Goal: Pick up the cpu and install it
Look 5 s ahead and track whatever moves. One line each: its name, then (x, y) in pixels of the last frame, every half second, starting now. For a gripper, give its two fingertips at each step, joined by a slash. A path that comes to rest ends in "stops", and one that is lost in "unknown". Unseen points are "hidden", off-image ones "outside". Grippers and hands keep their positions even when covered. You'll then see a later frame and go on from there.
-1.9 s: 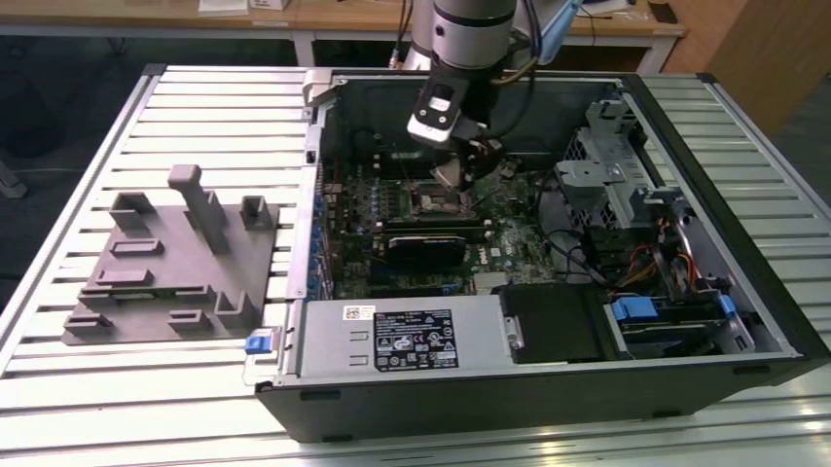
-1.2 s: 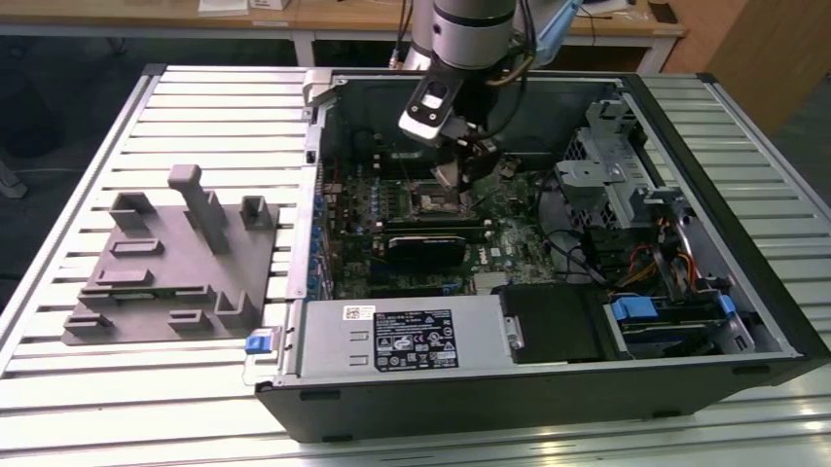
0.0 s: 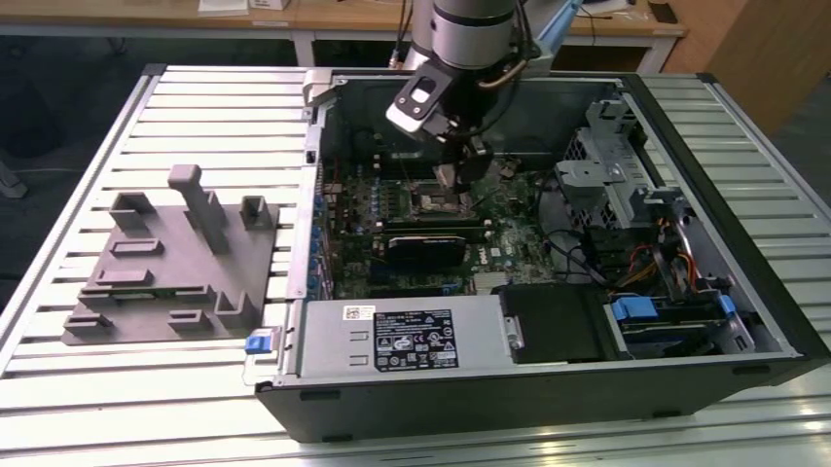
silver square CPU: (452, 174) (452, 174) (452, 174) (453, 175) (452, 176) (449, 178) (446, 181) (445, 184) (443, 187) stops
gripper: (459, 197)/(449, 173) (458, 197)/(450, 174) (456, 198)/(452, 174) (455, 198)/(453, 174) (454, 200)/(452, 176) (452, 201)/(450, 177) (449, 202)/(446, 178) (447, 204)/(444, 180) (447, 206)/(444, 183) stops

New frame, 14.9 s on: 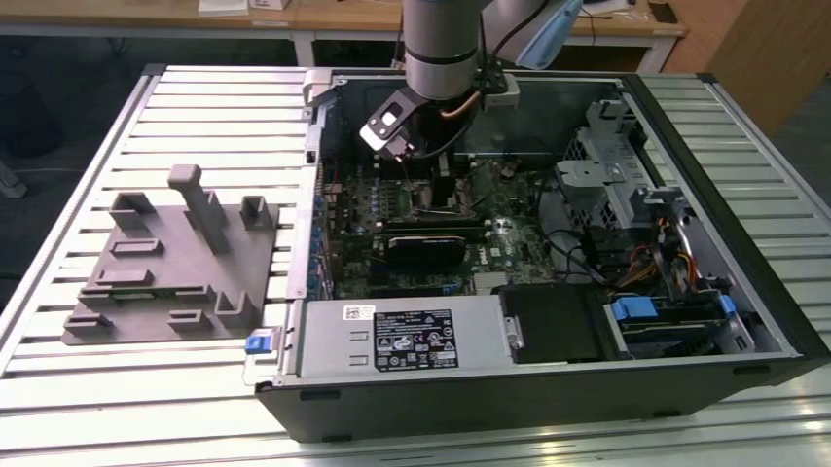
gripper: (438, 211)/(435, 186) (438, 208)/(436, 190) (437, 202)/(436, 196) stops

